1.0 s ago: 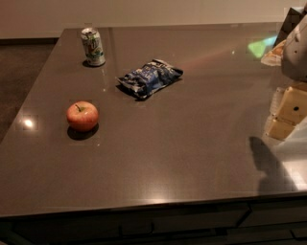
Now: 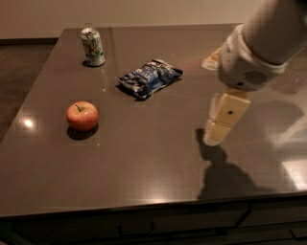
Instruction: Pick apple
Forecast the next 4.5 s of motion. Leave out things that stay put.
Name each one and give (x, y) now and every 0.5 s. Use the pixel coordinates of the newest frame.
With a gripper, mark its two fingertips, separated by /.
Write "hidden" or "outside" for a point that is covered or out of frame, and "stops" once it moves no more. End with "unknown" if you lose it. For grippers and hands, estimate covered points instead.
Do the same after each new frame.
red apple: (82, 116) (82, 116) (82, 116) (82, 116) (82, 116) (82, 116) (82, 117) (82, 116) (83, 111) (83, 101)
robot gripper: (210, 143)/(204, 65) (170, 142)/(168, 69) (137, 139)/(139, 73) (115, 144)/(119, 83) (97, 149)/(102, 91) (86, 148)/(92, 94) (83, 140)/(88, 101) (83, 132)/(87, 105) (85, 127)/(89, 100) (86, 117)/(90, 89)

